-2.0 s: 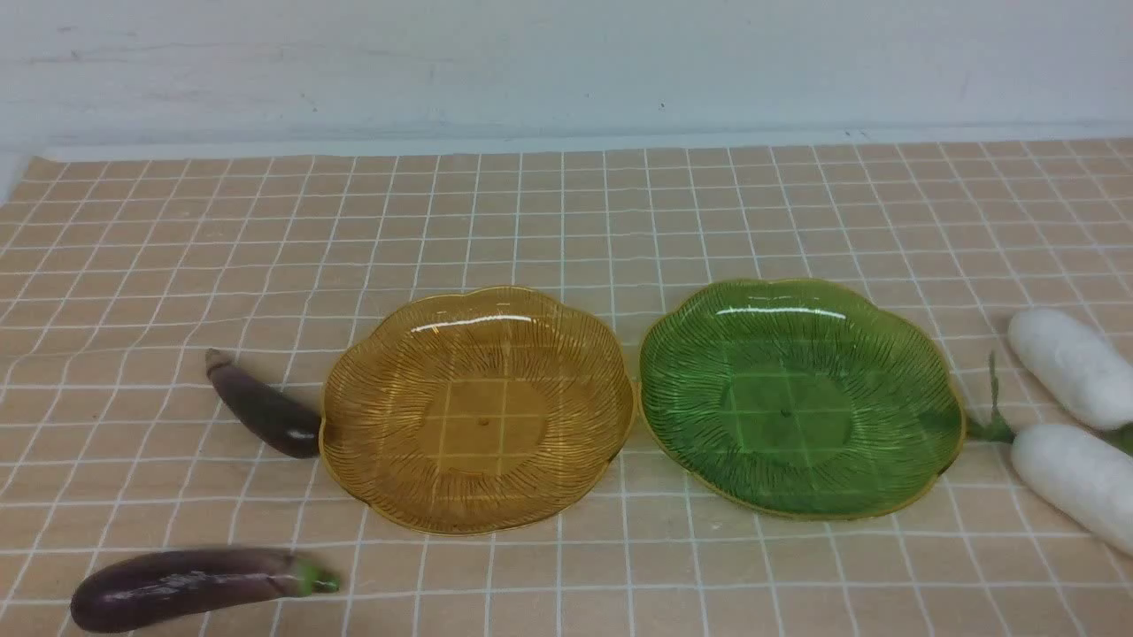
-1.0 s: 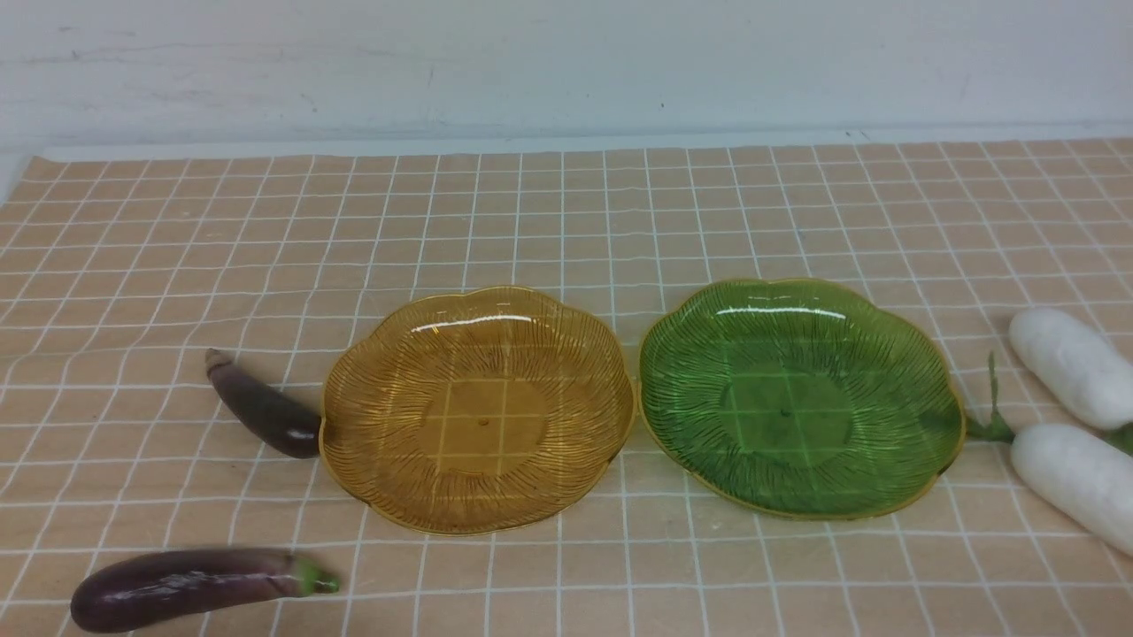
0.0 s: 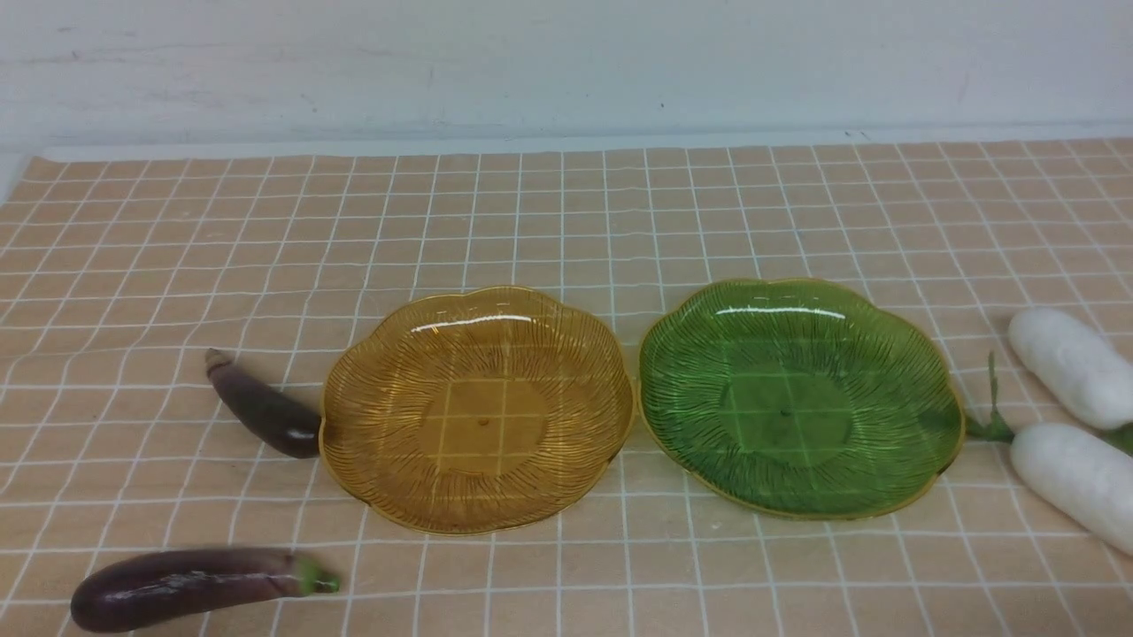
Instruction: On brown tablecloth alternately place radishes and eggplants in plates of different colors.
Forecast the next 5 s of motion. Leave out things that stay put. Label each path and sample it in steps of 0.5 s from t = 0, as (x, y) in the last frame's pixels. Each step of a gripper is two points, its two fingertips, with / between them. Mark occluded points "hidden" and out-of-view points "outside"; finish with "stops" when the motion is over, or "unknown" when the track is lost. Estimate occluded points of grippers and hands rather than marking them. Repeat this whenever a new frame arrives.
white radish with thin leafy stem: (1085, 483) (1085, 483) (1085, 483) (1085, 483) (1064, 466) (958, 383) (853, 373) (826, 383) stops
white radish with broad leaves: (1076, 368) (1076, 368) (1076, 368) (1076, 368) (1076, 368) (1076, 368) (1076, 368) (1076, 368) (1069, 333) (1001, 282) (815, 350)
robot's left gripper: outside outside outside outside outside outside (201, 634)/(214, 633) (200, 625)/(214, 624) (200, 625)/(214, 624) (200, 625)/(214, 624) (179, 625)/(224, 617)
robot's right gripper: outside outside outside (1086, 450)/outside (1065, 505)/outside (1103, 424)/outside (841, 403)/(905, 397) (1065, 332)/outside (1050, 424)/outside (994, 286)/(1065, 288) (799, 416)/(850, 379)

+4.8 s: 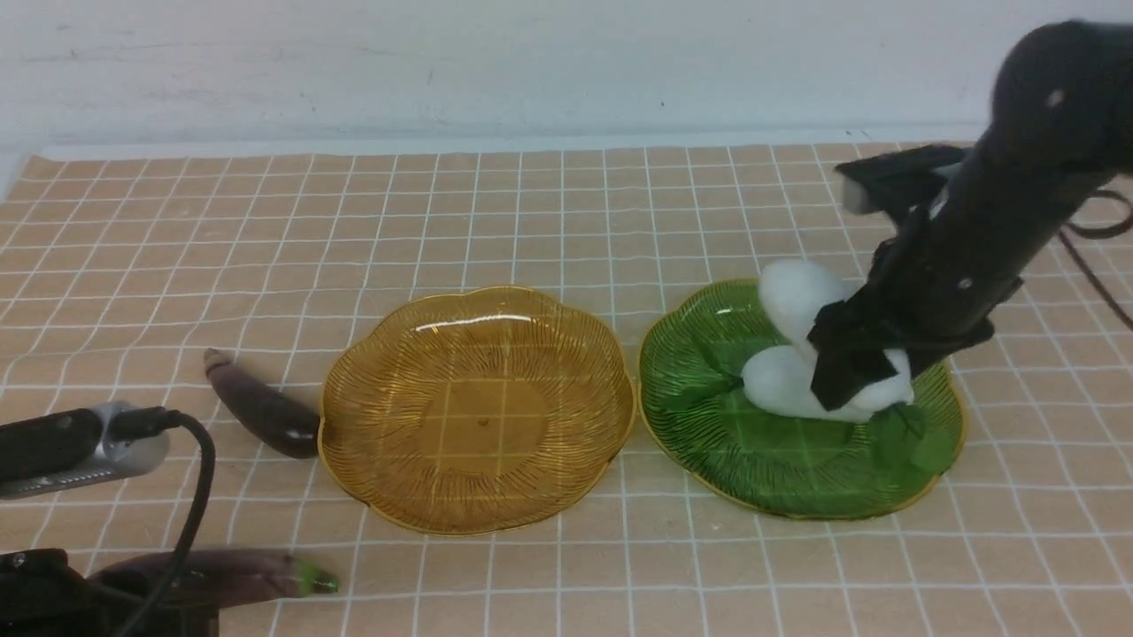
white radish with broad leaves: (837, 338) (782, 367) (766, 393) (768, 403) stops
purple eggplant with green stem: (198, 584) (198, 584) (198, 584) (198, 584) (194, 582) (166, 555) (327, 415) (402, 400) (442, 415) (465, 421) (472, 421)
dark purple eggplant: (264, 407) (264, 407) (264, 407) (264, 407) (264, 407) (264, 407) (264, 407) (264, 407) (264, 407) (264, 407) (296, 335)
robot's left gripper: (193, 626)/(216, 623) (155, 616)/(228, 606) (68, 576)/(166, 575) (162, 548)/(233, 579) (210, 545)/(257, 593) (219, 563)/(248, 589) (318, 371)/(355, 367) (402, 367)/(465, 328) (255, 372)/(311, 329) (228, 417)/(287, 378) (259, 311)/(289, 296)
robot's right gripper: (844, 383)/(904, 367) (796, 414)/(849, 347) (793, 325)/(857, 269) (805, 221)/(856, 199) (802, 226)/(848, 207) (790, 230)/(836, 213) (786, 231)/(832, 214) (786, 232)/(832, 214) (784, 233)/(829, 215) (780, 233)/(825, 216) (770, 237)/(815, 221)

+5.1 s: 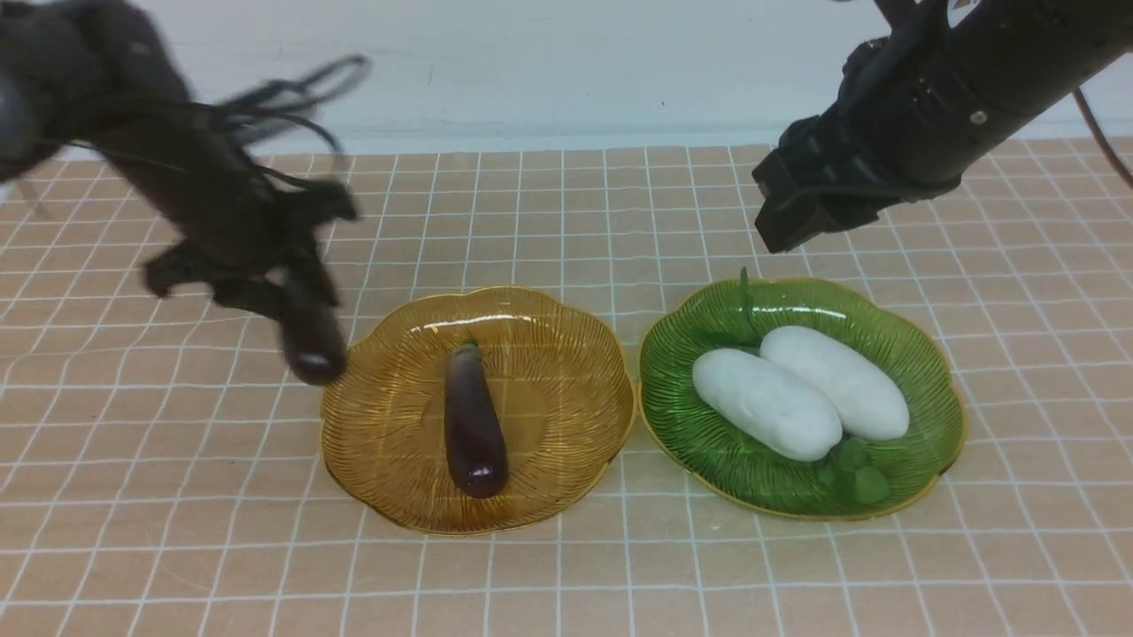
dark purple eggplant: (304, 317) (400, 410) stops
robot's left gripper: (304, 312)/(336, 298) (382, 370)/(448, 372) (402, 357)/(415, 359) (408, 343)/(409, 344) (389, 297)/(390, 297) (363, 276)/(364, 276) (289, 202)/(290, 202) (170, 598)/(171, 598) (185, 596)/(186, 596) (146, 610)/(147, 611) outside
robot's right gripper: (770, 237)/(815, 221) (967, 308)/(988, 298) outside outside outside outside outside stops

